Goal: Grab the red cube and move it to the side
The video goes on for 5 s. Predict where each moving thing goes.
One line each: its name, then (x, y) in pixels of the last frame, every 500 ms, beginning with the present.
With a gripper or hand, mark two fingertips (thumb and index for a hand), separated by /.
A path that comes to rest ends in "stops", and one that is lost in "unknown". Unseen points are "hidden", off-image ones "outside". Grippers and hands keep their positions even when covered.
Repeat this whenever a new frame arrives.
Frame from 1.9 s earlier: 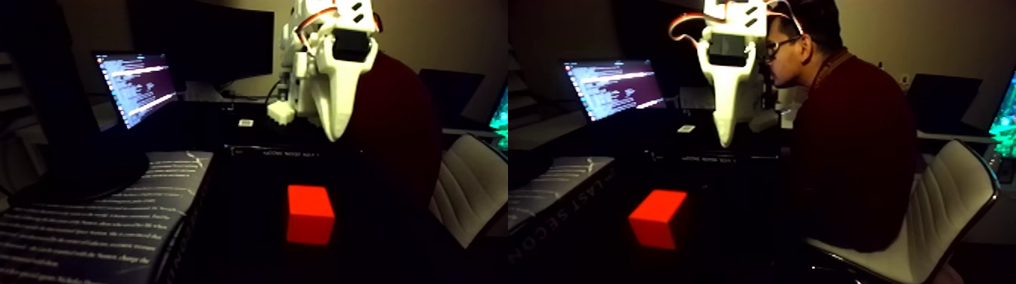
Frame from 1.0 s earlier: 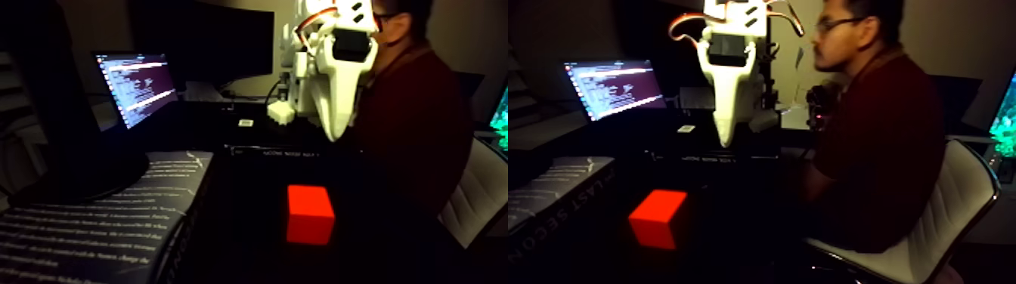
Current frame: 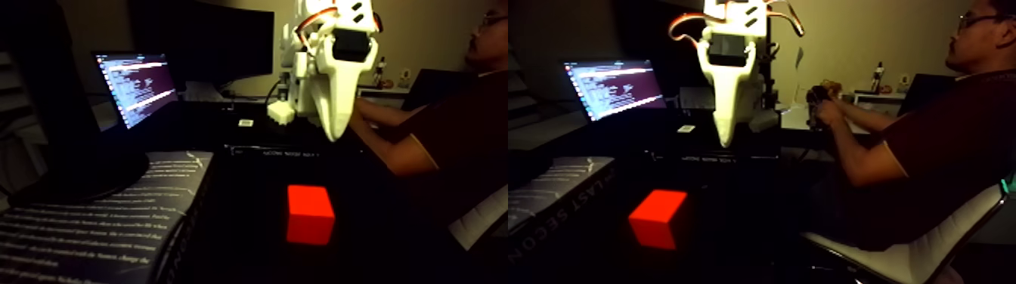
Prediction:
white gripper: (330, 136)/(335, 140) (330, 136)/(335, 140) (332, 136)/(336, 140) (332, 125)/(338, 125) (329, 115)/(336, 115) (324, 106)/(333, 106) (316, 127)/(327, 125) (308, 145)/(343, 150) (299, 161)/(377, 172) (282, 182)/(375, 200) (278, 189)/(368, 206)
hand on the left: (821, 105)/(811, 102) (818, 108)/(808, 108) (818, 106)/(808, 106) (822, 98)/(812, 96) (821, 89)/(812, 86) (821, 84)/(811, 81) (821, 81)/(810, 79) stops

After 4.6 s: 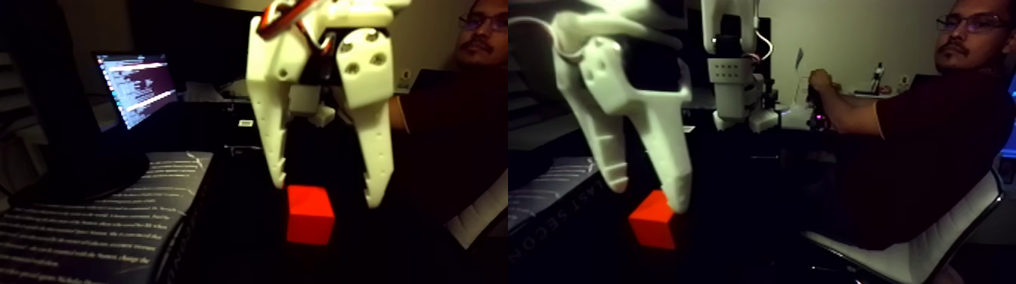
red cube: (311, 214) (311, 214) (311, 214) (311, 214) (311, 214) (311, 214) (311, 214) (311, 214) (309, 206) (306, 197) (303, 189)
white gripper: (278, 187)/(373, 206) (278, 189)/(367, 206) (279, 191)/(360, 206) (279, 194)/(354, 206) (278, 200)/(357, 216) (279, 205)/(354, 222) (276, 211)/(357, 230) (276, 213)/(356, 232) (277, 205)/(347, 220) (277, 198)/(338, 208) (278, 190)/(329, 197)

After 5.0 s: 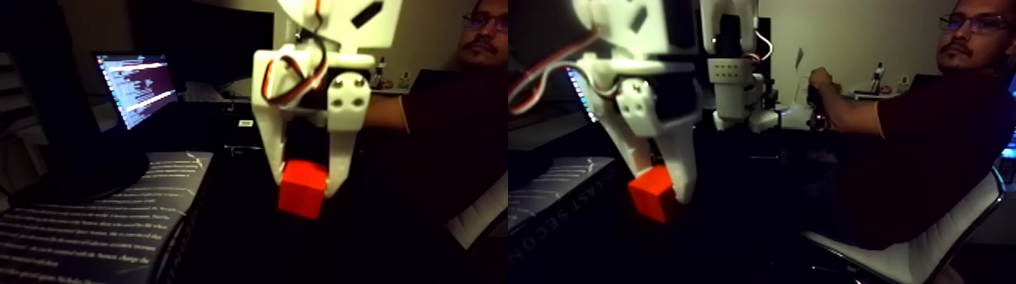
red cube: (303, 189) (247, 125) (190, 60) (171, 142) (145, 164) (148, 175) stops
white gripper: (278, 190)/(329, 197) (231, 129)/(275, 136) (184, 67)/(222, 76) (171, 143)/(197, 158) (147, 164)/(164, 181) (149, 171)/(166, 189) (151, 175)/(173, 194) (143, 110)/(173, 129) (201, 52)/(238, 58) (300, 56)/(333, 65) (326, 127)/(332, 130)
hand on the left: (822, 73)/(813, 73) (823, 73)/(814, 72) (824, 73)/(814, 71) (823, 73)/(813, 73) (822, 73)/(813, 73) (822, 73)/(813, 73) (821, 73)/(812, 73) (821, 75)/(810, 75) (821, 81)/(810, 81) (822, 90)/(811, 90) (822, 98)/(811, 98)
hand on the right: outside outside (835, 84)/(827, 78) outside outside outside outside outside (836, 87)/(828, 81) (833, 94)/(825, 89) (832, 104)/(824, 100)

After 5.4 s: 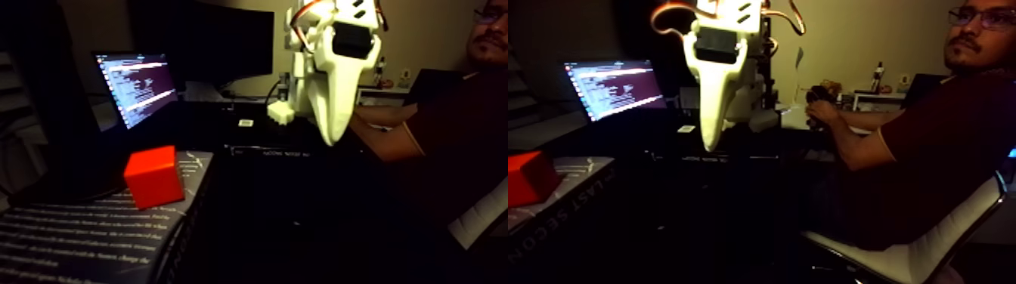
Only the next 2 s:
hand on the right: (832, 109)/(824, 105) (833, 112)/(825, 107) (834, 114)/(826, 109) (840, 100)/(840, 89) outside

